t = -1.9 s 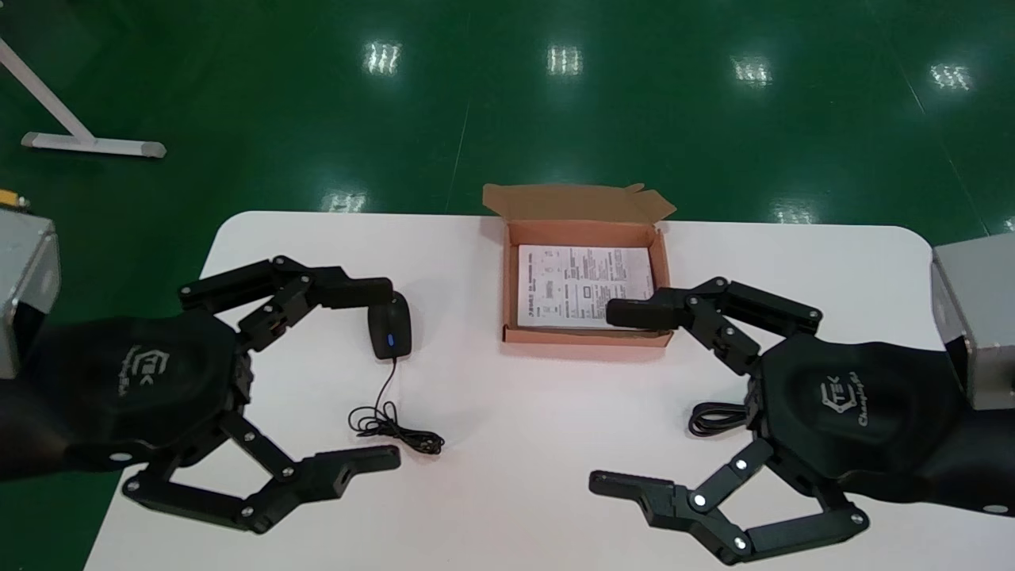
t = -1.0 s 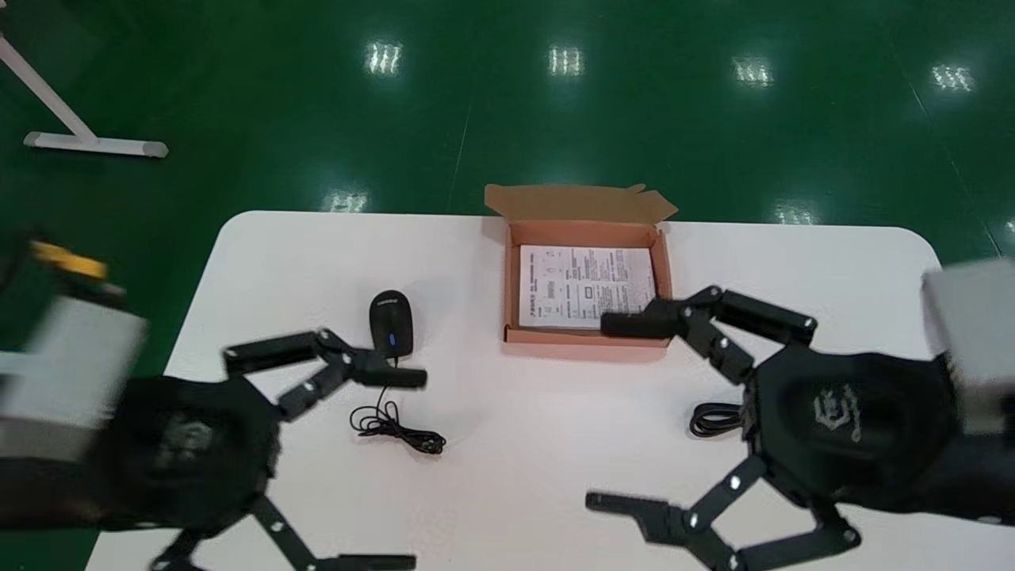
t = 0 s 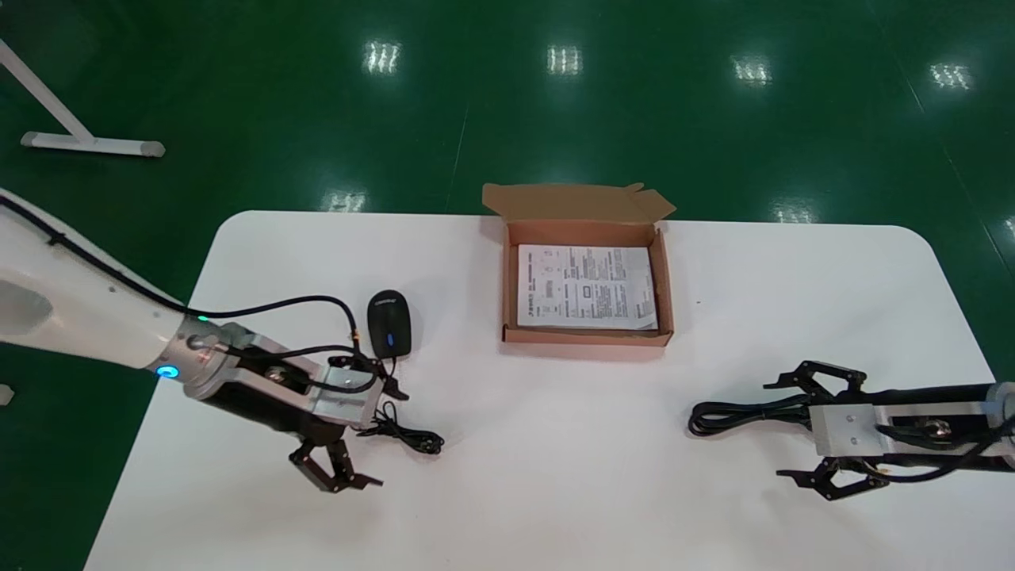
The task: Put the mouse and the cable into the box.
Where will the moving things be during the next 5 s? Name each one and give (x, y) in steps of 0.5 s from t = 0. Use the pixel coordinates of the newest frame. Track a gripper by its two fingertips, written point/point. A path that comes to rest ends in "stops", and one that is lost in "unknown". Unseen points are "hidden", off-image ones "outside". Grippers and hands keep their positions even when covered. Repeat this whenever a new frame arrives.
black wired mouse: (390, 324) (390, 324) (390, 324) (390, 323) (389, 323) (389, 322) hidden hidden hidden (496, 48) (569, 145)
bundled black power cable: (761, 416) (761, 416) (761, 416) (761, 414) (759, 407) (730, 381) (658, 326) (587, 271) (584, 266) (572, 272) (576, 281)
robot's left gripper: (380, 466)/(404, 402) (380, 454)/(403, 395) (383, 455)/(405, 396) (386, 452)/(406, 399) (394, 442)/(406, 411) (402, 394)/(405, 384) (398, 106)/(399, 98) outside outside outside (600, 129)/(603, 121)
robot's right gripper: (803, 438)/(794, 372) (806, 421)/(799, 359) (805, 416)/(801, 355) (803, 413)/(799, 358) (797, 402)/(794, 369) (793, 357)/(792, 347) (702, 198)/(702, 191) (607, 230)/(606, 224) (617, 244)/(616, 239) (654, 219)/(654, 207) (815, 154)/(834, 112)

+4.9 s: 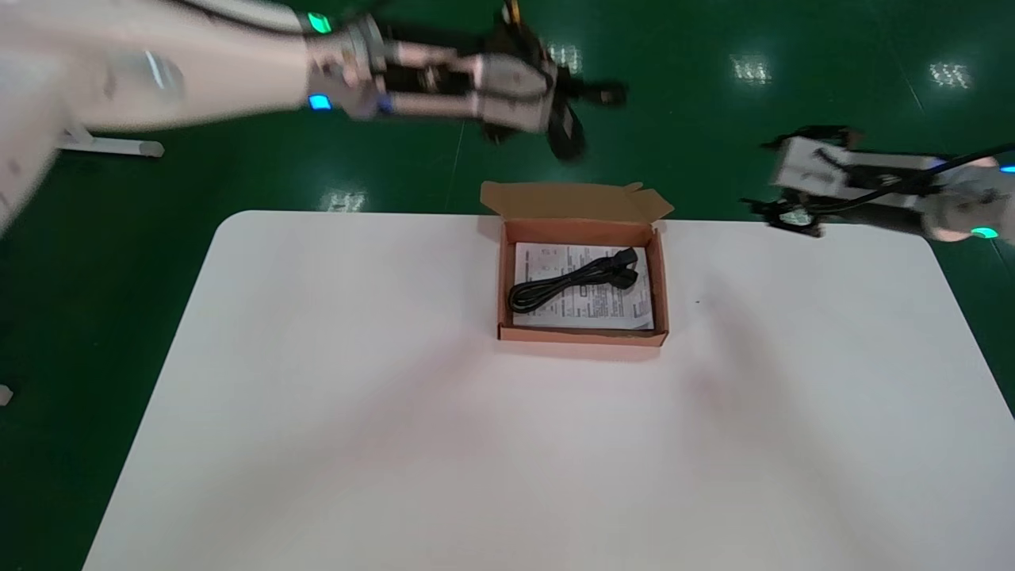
black wired mouse: (563, 124) (592, 230) (591, 295) (555, 298) stops
robot's left gripper: (584, 94)/(586, 86) (623, 224)/(626, 217) (589, 266)/(590, 260) (568, 266)/(570, 260) (562, 263)/(564, 257) (561, 264)/(564, 255) (567, 288)/(574, 260) (574, 319)/(568, 259) (552, 330)/(533, 249) (501, 351)/(479, 255) (416, 430)/(408, 305)
robot's right gripper: (786, 163)/(799, 129) (870, 135)/(910, 69) (893, 135)/(937, 61) (971, 140)/outside (992, 150)/outside (991, 150)/outside (950, 146)/(1001, 69) (843, 149)/(895, 76) (762, 175)/(810, 102) (694, 236)/(732, 156) (639, 386)/(654, 273)

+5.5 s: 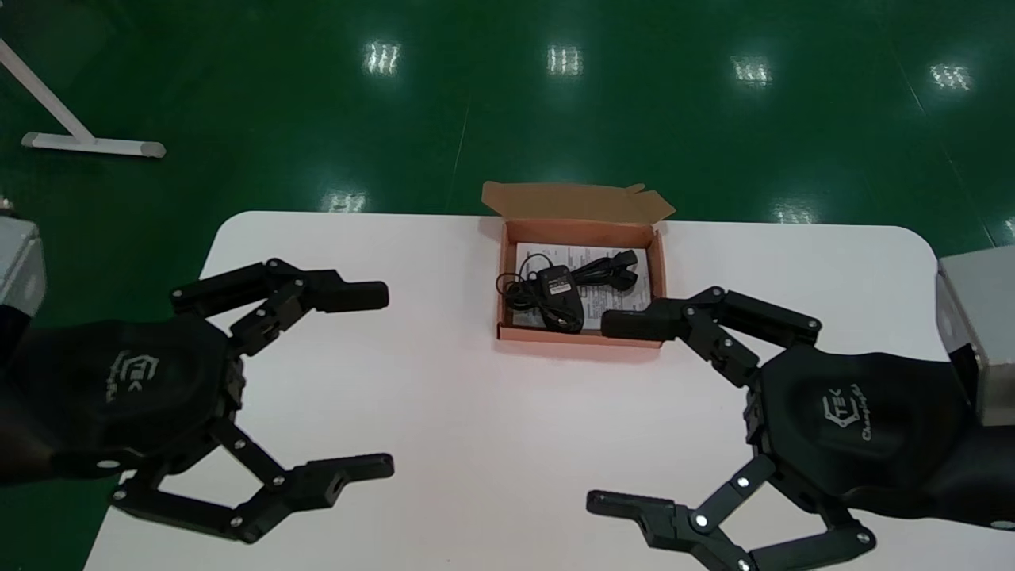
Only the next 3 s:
robot's right gripper: (631, 474)/(634, 334) (633, 445)/(640, 315) (634, 438)/(641, 310) stops

